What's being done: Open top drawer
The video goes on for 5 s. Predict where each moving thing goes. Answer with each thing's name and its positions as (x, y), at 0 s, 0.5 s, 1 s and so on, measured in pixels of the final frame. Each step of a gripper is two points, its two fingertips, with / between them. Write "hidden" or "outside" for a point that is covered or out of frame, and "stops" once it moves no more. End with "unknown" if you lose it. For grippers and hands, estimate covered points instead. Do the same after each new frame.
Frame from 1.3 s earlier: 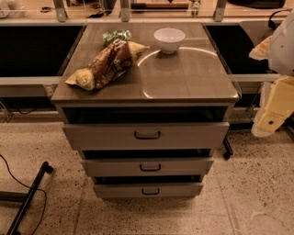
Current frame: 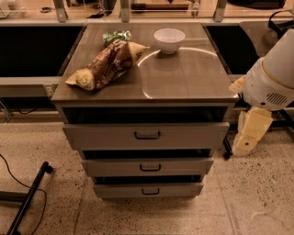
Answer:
gray top drawer: (146, 130) (146, 130) (146, 130) (146, 130) (146, 130) (146, 130) (146, 130) (146, 130) (146, 130) (146, 134) (146, 144)
robot gripper with yellow fingers: (230, 88)/(237, 153) (218, 99)/(227, 162) (207, 110)/(218, 171) (192, 119)/(202, 177) (182, 125)/(188, 177) (183, 122)/(189, 174) (185, 117)/(190, 169) (182, 117)/(187, 167) (181, 119)/(185, 163) (181, 128)/(182, 159) (182, 146)/(183, 157)

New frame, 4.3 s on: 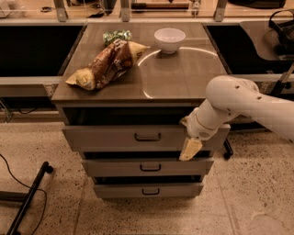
gray top drawer: (146, 131) (146, 141) (146, 146) (146, 148) (146, 150) (146, 152) (146, 154) stops
robot gripper with yellow fingers: (180, 122)/(182, 159) (182, 140)/(183, 158) (182, 149)/(183, 161) (183, 154)/(183, 166) (183, 157)/(183, 169) (184, 160)/(183, 172) (184, 163)/(183, 175) (183, 165)/(183, 177) (183, 165)/(183, 177) (189, 144)/(192, 182) (200, 116)/(209, 180)

